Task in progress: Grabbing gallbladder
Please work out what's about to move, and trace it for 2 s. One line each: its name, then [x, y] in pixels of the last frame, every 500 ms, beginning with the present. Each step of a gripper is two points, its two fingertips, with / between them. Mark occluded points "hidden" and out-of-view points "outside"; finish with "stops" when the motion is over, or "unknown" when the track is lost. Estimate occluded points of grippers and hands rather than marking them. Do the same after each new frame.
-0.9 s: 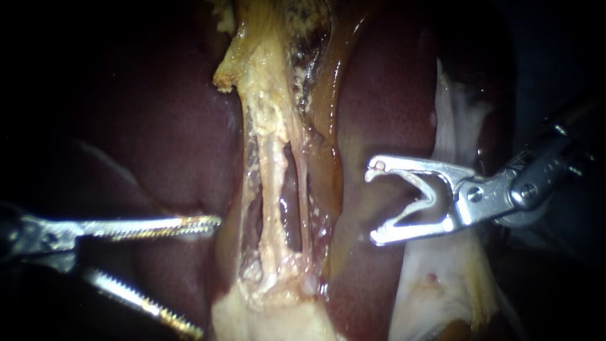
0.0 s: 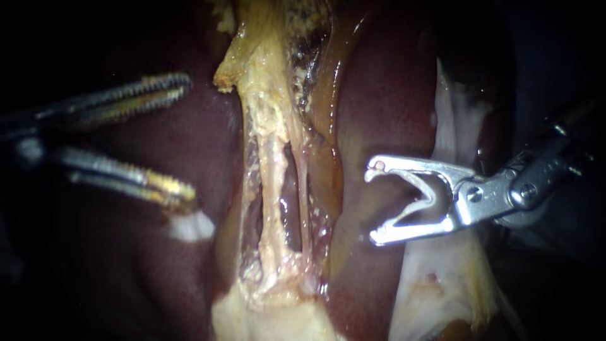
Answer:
left gripper: [189, 81]/[194, 199] [200, 22]/[234, 96] [227, 56]/[250, 107] [241, 51]/[263, 96] [249, 68]/[254, 75]

